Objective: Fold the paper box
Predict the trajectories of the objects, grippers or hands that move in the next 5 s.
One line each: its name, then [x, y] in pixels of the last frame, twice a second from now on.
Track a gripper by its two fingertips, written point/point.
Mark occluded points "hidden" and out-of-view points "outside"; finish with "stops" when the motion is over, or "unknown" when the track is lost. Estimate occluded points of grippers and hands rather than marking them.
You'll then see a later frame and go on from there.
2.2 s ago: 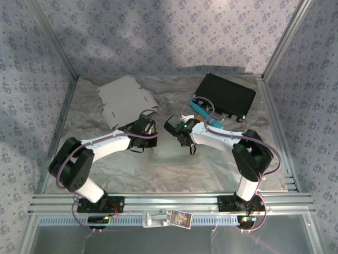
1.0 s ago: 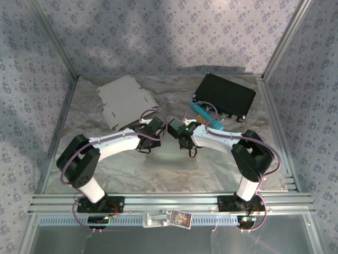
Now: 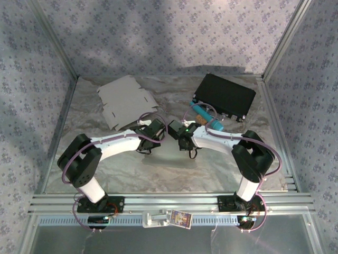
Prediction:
white paper box: [171, 150] [171, 148] [173, 150] [173, 150] [173, 149] [174, 144] [175, 141] [170, 141] stops
robot's left gripper: [150, 143]/[150, 143] [150, 143]/[150, 143] [148, 148]/[152, 147] [143, 145]/[150, 143] [145, 143]/[152, 142] [144, 143]/[152, 142] [127, 131]/[135, 127] [133, 155]/[138, 151] [142, 153]/[147, 150] [144, 145]/[149, 142] [142, 145]/[147, 141]
robot's right gripper: [192, 143]/[192, 143] [192, 144]/[192, 144] [191, 143]/[192, 143] [192, 142]/[193, 142] [193, 141]/[194, 141] [193, 141]/[194, 141] [198, 146]/[199, 146] [188, 159]/[189, 159] [184, 145]/[191, 154] [169, 127]/[178, 129] [152, 134]/[160, 132]

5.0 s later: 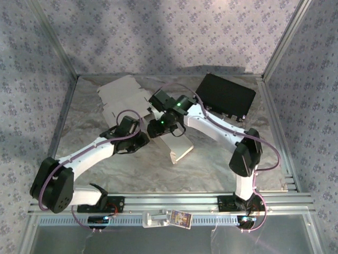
white paper box: [169, 140] [171, 140] [167, 140] [164, 142] [166, 144] [166, 143] [166, 143] [166, 142] [165, 140] [164, 137] [164, 130]
robot's left gripper: [142, 145]/[147, 141] [133, 145]/[139, 141] [123, 153]/[129, 149] [122, 159]/[129, 156] [125, 155]/[133, 153] [131, 142]/[139, 143] [135, 140]/[142, 141] [137, 140]/[142, 141] [140, 137]/[141, 137] [139, 132]/[139, 132] [143, 123]/[143, 123]
robot's right gripper: [152, 134]/[160, 132] [154, 129]/[154, 129] [163, 118]/[164, 118] [169, 118]/[169, 118] [173, 117]/[175, 122] [194, 105]/[203, 107] [191, 128]/[198, 122] [185, 123]/[190, 117] [184, 121]/[186, 118] [182, 119]/[182, 119] [183, 112]/[183, 112]

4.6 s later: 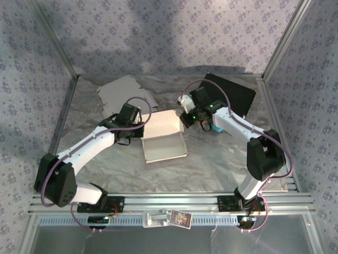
white paper box: [163, 135] [165, 128] [164, 128] [163, 130] [162, 131] [163, 130] [165, 129] [166, 129] [168, 132] [168, 139] [167, 146]
robot's left gripper: [140, 130]/[140, 130] [143, 121]/[143, 121] [144, 117]/[144, 117] [146, 119]/[146, 119] [145, 123]/[145, 123] [147, 118]/[147, 118] [147, 124]/[147, 124] [147, 126]/[147, 126] [148, 127]/[148, 127] [149, 132]/[149, 132] [145, 145]/[146, 145]
robot's right gripper: [182, 119]/[182, 119] [182, 109]/[182, 109] [183, 113]/[183, 113] [184, 117]/[184, 117] [183, 122]/[184, 122] [184, 117]/[185, 117] [185, 122]/[185, 123] [180, 126]/[189, 129] [197, 114]/[205, 122] [187, 119]/[194, 125] [181, 138]/[186, 142]

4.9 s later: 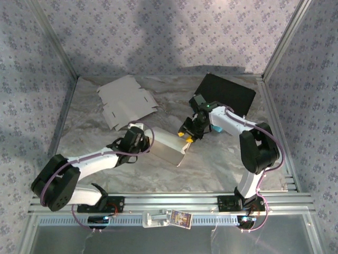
robot's left gripper: [147, 141]/[147, 141] [139, 150]/[145, 149] [128, 132]/[137, 128] [138, 127]/[146, 124] [144, 135]/[150, 133] [147, 136]/[150, 134] [147, 140]/[150, 139] [144, 145]/[150, 144] [144, 147]/[149, 146] stops
robot's right gripper: [181, 135]/[186, 140] [181, 138]/[186, 141] [184, 137]/[188, 140] [182, 143]/[189, 148] [179, 145]/[184, 150] [180, 145]/[184, 149] [182, 147]/[185, 149] [184, 150]/[186, 151] [185, 150]/[190, 153] [181, 152]/[186, 154] [182, 150]/[188, 153]

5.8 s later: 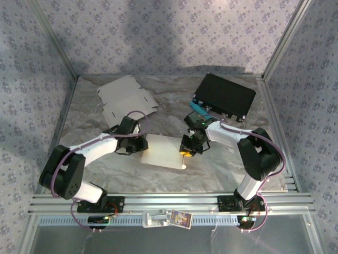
white paper box: [163, 151] [165, 149] [164, 148] [160, 145] [159, 142] [159, 142] [161, 137] [166, 137] [172, 141] [178, 145] [179, 148]
robot's left gripper: [144, 148]/[147, 147] [145, 149]/[146, 149] [144, 149]/[145, 149] [140, 148]/[140, 148] [139, 148]/[139, 148] [138, 148]/[139, 147] [128, 138]/[135, 133] [156, 135]/[162, 145] [160, 139]/[163, 151] [165, 144]/[167, 156] [166, 148]/[167, 154]
robot's right gripper: [182, 153]/[185, 154] [187, 147]/[196, 152] [177, 144]/[184, 148] [173, 142]/[180, 147] [175, 139]/[182, 144] [165, 139]/[171, 143] [166, 133]/[169, 137] [182, 132]/[184, 137] [187, 139]/[189, 144] [188, 140]/[190, 145] [189, 141]/[191, 148]

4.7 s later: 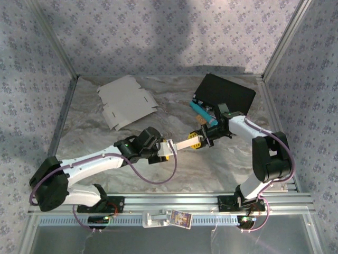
white paper box: [180, 146] [178, 149] [177, 152] [175, 151] [172, 150] [172, 150] [172, 149] [172, 148] stops
robot's left gripper: [166, 146]/[167, 156] [166, 149]/[167, 155] [161, 152]/[162, 157] [160, 150]/[162, 156] [160, 149]/[162, 155] [159, 148]/[162, 156] [159, 148]/[162, 154] stops
robot's right gripper: [188, 141]/[190, 146] [189, 142]/[192, 151] [207, 132]/[212, 144] [196, 142]/[203, 148] [190, 139]/[196, 144] [190, 141]/[193, 143] [198, 126]/[203, 127] [198, 133]/[203, 129] [192, 135]/[198, 129] [191, 131]/[194, 127] [191, 131]/[195, 127]

